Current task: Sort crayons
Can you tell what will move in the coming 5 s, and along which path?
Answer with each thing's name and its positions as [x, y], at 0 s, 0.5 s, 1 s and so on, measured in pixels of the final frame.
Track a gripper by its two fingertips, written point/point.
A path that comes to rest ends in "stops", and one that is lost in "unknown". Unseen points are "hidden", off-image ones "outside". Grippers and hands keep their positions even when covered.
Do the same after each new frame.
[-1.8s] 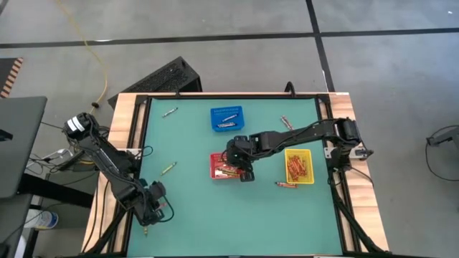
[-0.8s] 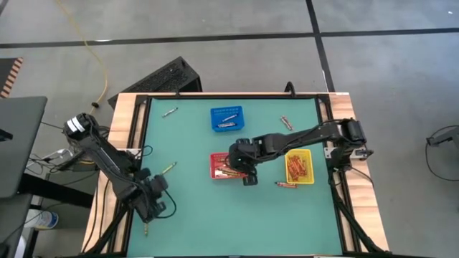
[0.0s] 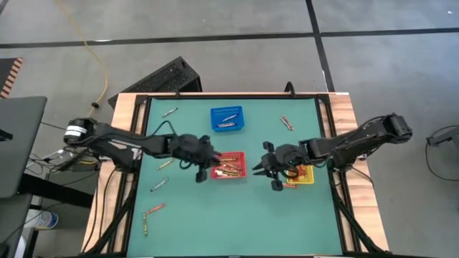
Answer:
yellow crayon: [221, 156] [232, 166] stops
pale gray crayon: [159, 185] [164, 192] [166, 196] hidden hidden hidden hidden [228, 118] stops
robot's left gripper: [221, 164]/[221, 165] [229, 164]/[228, 170] [184, 183]/[186, 191] [170, 190]/[173, 197] [167, 188]/[168, 190] [193, 168]/[193, 168] [222, 124]/[222, 124] [230, 115]/[230, 116] [226, 103]/[227, 108] [207, 103]/[209, 107] [199, 106]/[200, 111]
robot's right gripper: [253, 173]/[253, 170] [254, 176]/[253, 173] [254, 176]/[254, 173] [252, 176]/[251, 172] [252, 176]/[251, 172] [252, 175]/[251, 171] [251, 158]/[251, 154] [262, 134]/[263, 131] [279, 118]/[281, 116] [286, 121]/[288, 120] [288, 121]/[288, 120]

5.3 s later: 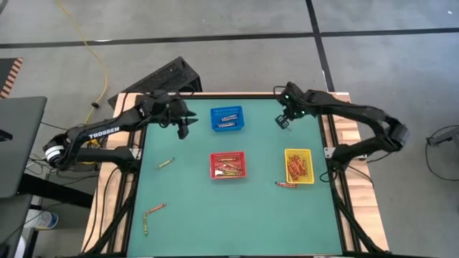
yellow crayon: [166, 163] [166, 163] [166, 163] hidden hidden hidden [204, 156] [221, 165] [227, 169] stops
robot's left gripper: [197, 115]/[198, 119] [190, 140]/[191, 144] [181, 156]/[183, 160] [168, 158]/[170, 162] [167, 163]/[169, 167] [174, 160]/[174, 161] [213, 156]/[213, 156] [223, 164]/[223, 165] [225, 157]/[224, 163] [191, 118]/[193, 124] [173, 109]/[176, 113]
robot's right gripper: [285, 114]/[285, 114] [285, 153]/[285, 153] [299, 166]/[300, 166] [299, 167]/[303, 164] [296, 169]/[302, 164] [297, 168]/[302, 163] [291, 164]/[296, 159] [272, 188]/[273, 180] stops

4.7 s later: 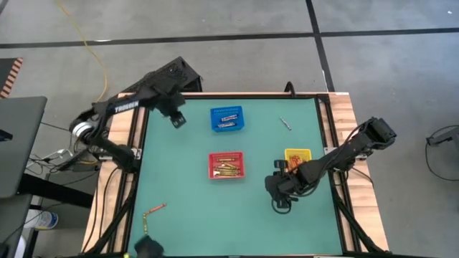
pale gray crayon: [170, 113] [170, 113] [171, 115] hidden [228, 116] stops
orange crayon: [156, 209] [156, 209] [156, 209] [156, 209] [156, 209] [156, 209] [156, 209] hidden hidden hidden [201, 185]
yellow crayon: [146, 225] [146, 225] [146, 225] [146, 225] [146, 225] [146, 225] [146, 225] [146, 225] [147, 224] [152, 223] [163, 221]
robot's left gripper: [179, 114]/[182, 118] [171, 110]/[174, 114] [175, 115]/[176, 116] [207, 120]/[207, 120] [228, 111]/[228, 112] [213, 114]/[214, 119] [178, 166]/[178, 171] [163, 199]/[164, 204] [161, 203]/[162, 208] [169, 199]/[169, 200] [203, 185]/[203, 185]
robot's right gripper: [272, 190]/[272, 183] [271, 189]/[271, 182] [270, 189]/[270, 182] [271, 190]/[271, 183] [271, 190]/[271, 183] [272, 192]/[272, 185] [271, 193]/[271, 186] [265, 196]/[265, 188] [263, 195]/[264, 188] [262, 192]/[263, 185] [258, 193]/[258, 186]

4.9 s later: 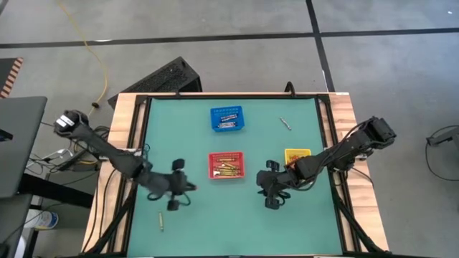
orange crayon: [194, 188] [230, 172] [272, 165] [295, 167] [297, 168] [297, 168] hidden hidden hidden hidden hidden
yellow crayon: [161, 221] [171, 219] [179, 217] [185, 215] [191, 214] [195, 213] stops
orange crayon: hidden hidden [287, 186] [287, 186] [287, 186] [287, 186] hidden hidden [287, 186] [287, 189] [284, 199]
pale gray crayon: hidden hidden [285, 183] [285, 183] [285, 183] [285, 183] hidden hidden [285, 183] [285, 184] [276, 174]
robot's left gripper: [195, 189]/[195, 189] [225, 169]/[225, 169] [275, 164]/[275, 164] [298, 162]/[298, 162] [300, 165]/[299, 166] [275, 145]/[274, 151] [216, 139]/[215, 144] [203, 175]/[201, 180] stops
robot's right gripper: [259, 193]/[259, 185] [259, 193]/[259, 186] [285, 179]/[287, 172] [292, 155]/[295, 149] [294, 150]/[297, 143] [288, 166]/[290, 159] [277, 181]/[278, 175] [277, 181]/[278, 175] [276, 185]/[277, 179] [277, 185]/[277, 181] [274, 178]/[274, 178]

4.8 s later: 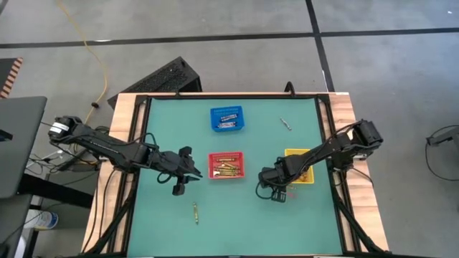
orange crayon: [286, 193] [280, 208] [275, 223] [271, 233] [270, 237] hidden hidden hidden hidden [265, 196] hidden
pale gray crayon: [286, 185] [261, 158] [235, 131] [223, 121] stops
robot's left gripper: [201, 174]/[200, 179] [200, 176]/[199, 181] [189, 196]/[187, 201] [186, 198]/[185, 203] [185, 202]/[182, 207] [183, 207]/[180, 212] [181, 209]/[178, 214] [181, 210]/[178, 215] [184, 209]/[180, 214] [186, 205]/[183, 210] [192, 199]/[188, 204]
robot's right gripper: [278, 181]/[278, 181] [249, 161]/[249, 161] [221, 112]/[221, 112] [225, 113]/[227, 109] [249, 200]/[250, 193] [263, 234]/[266, 228] [267, 239]/[270, 234] [269, 235]/[270, 233] [262, 209]/[262, 209] [277, 175]/[278, 175] [302, 164]/[302, 164]

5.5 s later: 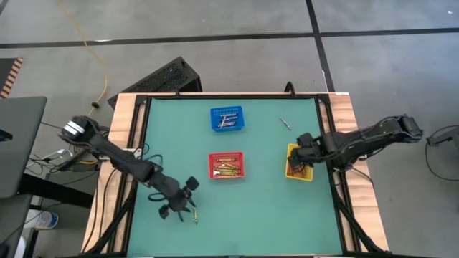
yellow crayon: [196, 213] [196, 213] hidden [218, 196] [225, 172] [227, 164] stops
pale gray crayon: [285, 124] [285, 124] [285, 124] [285, 124] [285, 124] [285, 124] [285, 124] hidden hidden hidden [242, 112]
robot's left gripper: [195, 207]/[191, 211] [198, 211]/[194, 214] [199, 205]/[199, 206] [216, 197]/[216, 197] [225, 162]/[225, 163] [225, 161]/[225, 164] [220, 145]/[221, 153] [208, 130]/[210, 138] [202, 125]/[204, 133] [195, 122]/[197, 131] [195, 125]/[197, 134]
robot's right gripper: [300, 158]/[305, 156] [298, 160]/[304, 157] [297, 166]/[303, 162] [288, 167]/[294, 162] [279, 170]/[283, 163] [279, 156]/[283, 149] [285, 133]/[291, 128] [286, 126]/[291, 121] [284, 130]/[287, 127] [279, 119]/[279, 119] [235, 112]/[235, 112]

